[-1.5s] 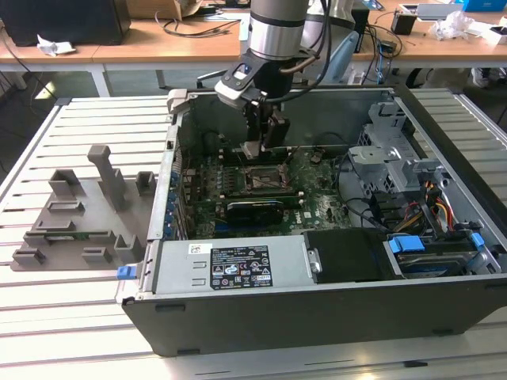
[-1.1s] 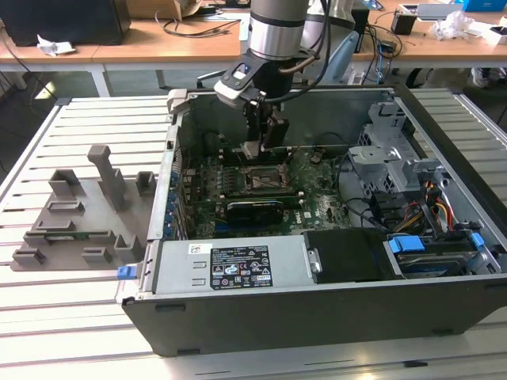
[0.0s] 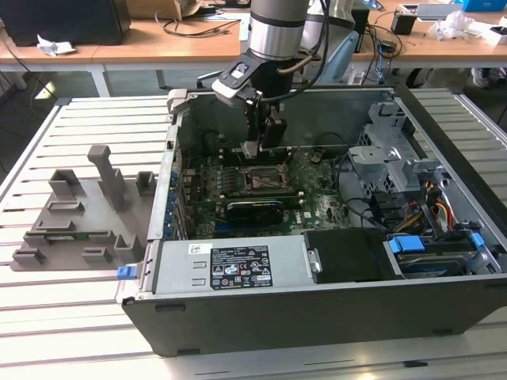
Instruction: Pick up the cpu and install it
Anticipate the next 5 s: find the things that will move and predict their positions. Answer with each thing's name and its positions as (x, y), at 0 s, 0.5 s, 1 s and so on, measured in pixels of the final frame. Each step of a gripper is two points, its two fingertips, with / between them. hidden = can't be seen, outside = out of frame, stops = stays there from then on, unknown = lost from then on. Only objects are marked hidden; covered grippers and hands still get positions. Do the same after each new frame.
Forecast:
silver square CPU: (255, 149) (255, 149) (257, 149) (259, 150) (260, 153) (261, 156) (263, 160) (264, 163) (264, 166) (264, 170) (264, 173)
gripper: (261, 164)/(255, 148) (260, 164)/(255, 149) (259, 164)/(255, 149) (266, 164)/(261, 149) (266, 164)/(262, 149) (266, 168)/(262, 153) (269, 173)/(265, 158) (271, 177)/(267, 162) (270, 181)/(267, 166) (269, 184)/(267, 169) (269, 188)/(267, 173)

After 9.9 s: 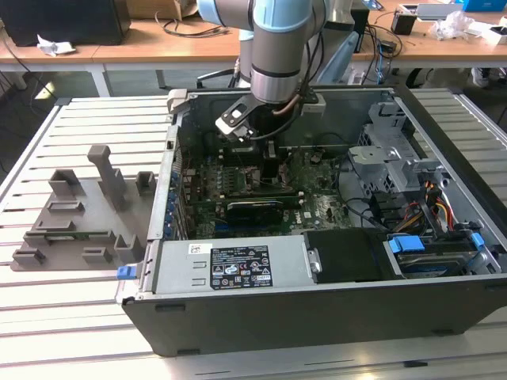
gripper: (266, 188)/(264, 171) (266, 183)/(264, 168) (265, 171)/(265, 166) (266, 156)/(266, 156) (266, 145)/(266, 145) (266, 145)/(266, 145) (266, 145)/(266, 145) (266, 145)/(266, 145) (268, 146)/(268, 146) (274, 147)/(274, 147) (294, 150)/(294, 150)

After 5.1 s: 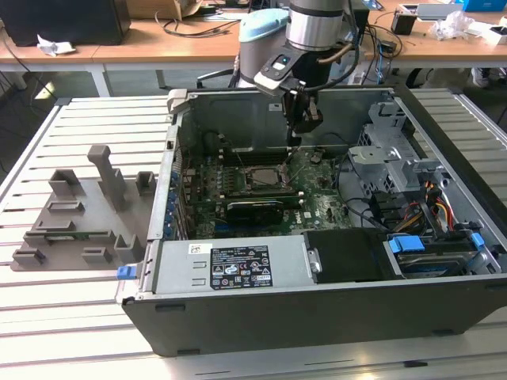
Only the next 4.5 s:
hinged metal socket cover: (295, 167) (295, 167) (293, 166) (291, 165) (288, 165) (285, 165) (282, 167) (277, 170) (272, 172) (267, 175)
gripper: (296, 151)/(296, 151) (310, 154)/(310, 154) (312, 158)/(312, 157) (306, 158)/(305, 158) (300, 158)/(300, 158) (297, 159)/(297, 158) (293, 159)/(293, 158) (291, 159)/(291, 159) (286, 161)/(286, 161) (269, 167)/(269, 167)

